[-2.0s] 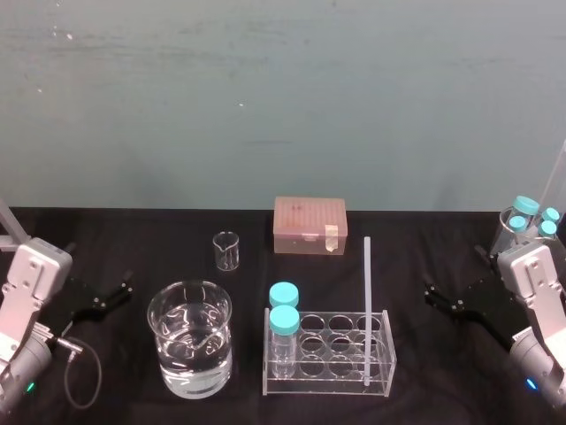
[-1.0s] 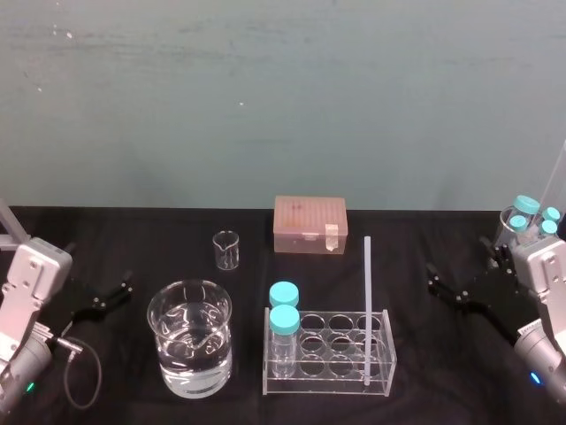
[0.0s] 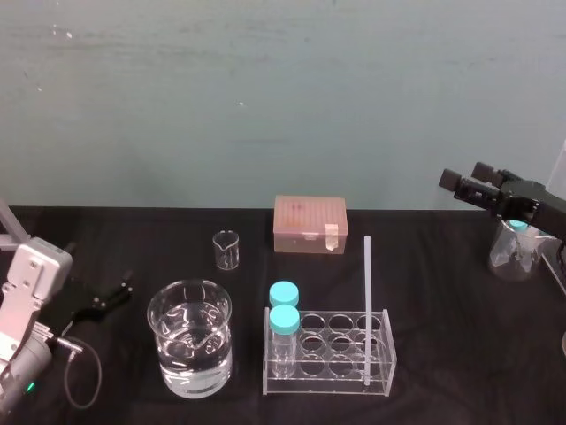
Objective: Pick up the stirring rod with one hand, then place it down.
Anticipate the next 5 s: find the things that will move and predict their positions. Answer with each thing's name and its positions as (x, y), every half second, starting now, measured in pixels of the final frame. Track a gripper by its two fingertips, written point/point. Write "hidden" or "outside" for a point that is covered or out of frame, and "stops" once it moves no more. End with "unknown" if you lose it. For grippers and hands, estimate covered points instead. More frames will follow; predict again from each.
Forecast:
white stirring rod: (367, 311) (367, 311) (367, 311) (367, 311) (367, 311) (367, 311) (367, 311) (367, 311) (367, 311) (369, 311) (371, 297)
robot's right gripper: (442, 172)/(472, 168) (412, 235)/(434, 224) (379, 276)/(402, 260) (356, 294)/(380, 271) (349, 289)/(374, 269) (344, 282)/(368, 264) (341, 284)/(367, 267) (342, 284)/(366, 268) (347, 280)/(360, 271) (357, 276)/(359, 275) (357, 272)/(359, 270)

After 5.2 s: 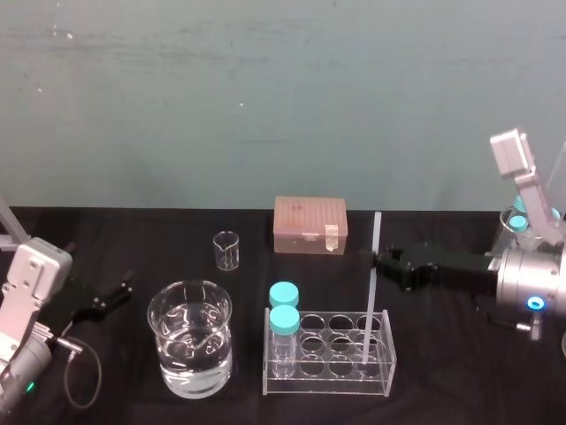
white stirring rod: (371, 288) (385, 210) (386, 167) (383, 162) (379, 165) stops
robot's right gripper: (358, 255)/(361, 253) (373, 179)/(376, 177) (384, 126)/(388, 124) (370, 131)/(373, 129) (369, 136)/(373, 135) stops

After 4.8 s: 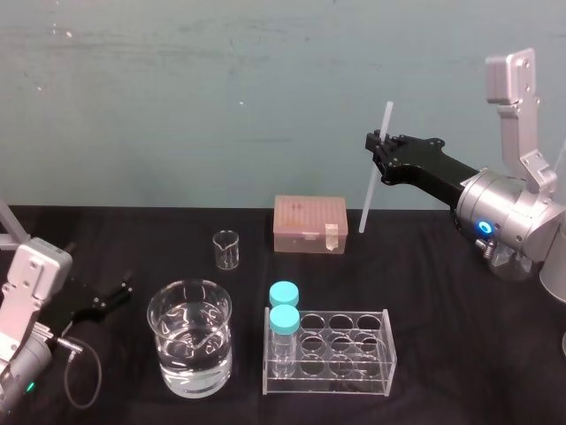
white stirring rod: (376, 167) (376, 167) (376, 167) (376, 167) (378, 159) (390, 118) (402, 154) (405, 193) (407, 228) (406, 259) (396, 271)
robot's right gripper: (368, 136)/(372, 135) (368, 136)/(372, 135) (368, 136)/(372, 135) (368, 136)/(372, 135) (368, 136)/(372, 135) (382, 81)/(386, 80) (393, 116)/(396, 113) (393, 177)/(396, 173) (397, 209)/(398, 206) (393, 229)/(395, 225) (375, 240)/(377, 236)

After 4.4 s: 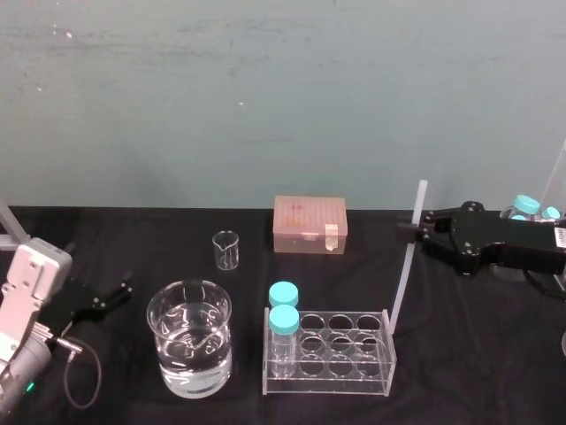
white stirring rod: (408, 257) (398, 268) (388, 280) (378, 291) (375, 300) (372, 309) (372, 313) (370, 314) (365, 320) stops
robot's right gripper: (395, 228)/(397, 224) (377, 238)/(379, 235) (369, 247)/(370, 243) (363, 268)/(365, 264) (359, 279)/(361, 275) (358, 285)/(360, 281) (358, 288)/(360, 285) (357, 288)/(359, 283) (349, 296)/(359, 274) (347, 304)/(363, 267) (344, 243)/(356, 205)

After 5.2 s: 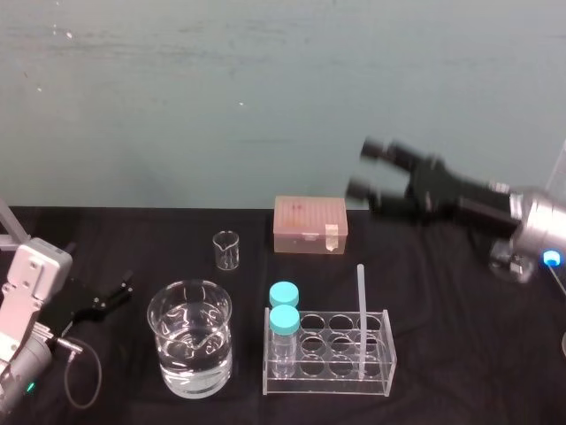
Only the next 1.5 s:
robot's right gripper: (347, 166)/(363, 132) (380, 77)/(425, 68) (371, 148)/(418, 137) (365, 181)/(412, 171)

